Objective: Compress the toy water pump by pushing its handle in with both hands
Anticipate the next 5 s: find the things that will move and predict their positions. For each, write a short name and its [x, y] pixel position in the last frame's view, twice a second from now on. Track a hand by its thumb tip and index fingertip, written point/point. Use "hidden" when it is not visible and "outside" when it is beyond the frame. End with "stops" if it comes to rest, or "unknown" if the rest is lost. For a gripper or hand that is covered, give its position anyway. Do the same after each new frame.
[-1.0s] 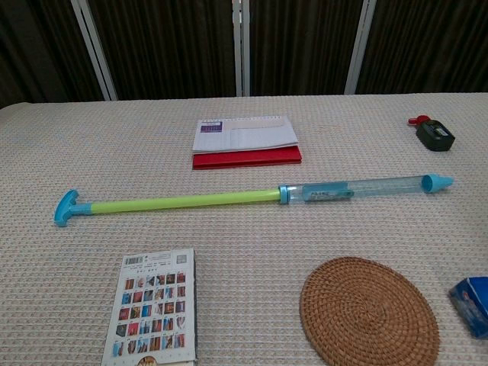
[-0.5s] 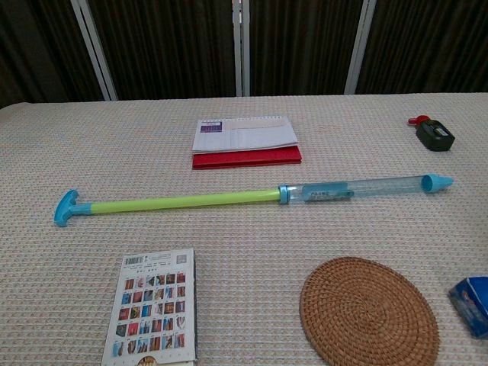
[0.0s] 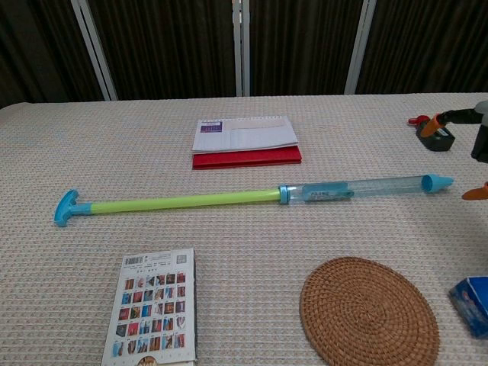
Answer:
green and blue toy water pump: [254, 196] [254, 196] [252, 196] [252, 196] [255, 204] [259, 204] [262, 204] [262, 204] [263, 204] [262, 204] [265, 192]
left robot hand: outside outside outside outside outside [0, 194]/[24, 149] [50, 212]/[66, 193] [80, 216]/[91, 203] [89, 221]/[99, 209] [89, 220]/[98, 207] [102, 204]/[111, 192]
right robot hand: [463, 197]/[422, 135] [410, 197]/[387, 160] [399, 192]/[385, 171] [399, 191]/[390, 179] [406, 201]/[397, 188] [412, 201]/[402, 188] [413, 201]/[403, 188] [414, 199]/[404, 186] [415, 197]/[405, 184] [415, 196]/[405, 183] [397, 192]/[387, 178]

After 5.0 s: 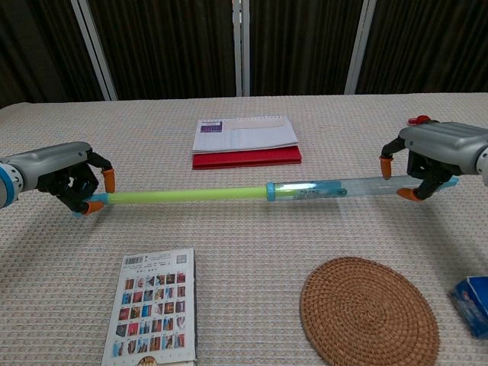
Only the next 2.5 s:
green and blue toy water pump: [265, 192] [268, 189] [273, 191] [278, 190] [282, 204] [282, 202]
left robot hand: [102, 204]/[111, 192] [124, 201]/[131, 189] [153, 204]/[160, 191] [172, 204]/[179, 191] [172, 210]/[188, 145] [94, 175]/[111, 94]
right robot hand: [397, 192]/[387, 178] [378, 191]/[369, 177] [357, 192]/[348, 178] [342, 191]/[332, 178] [354, 202]/[317, 130] [438, 162]/[399, 77]

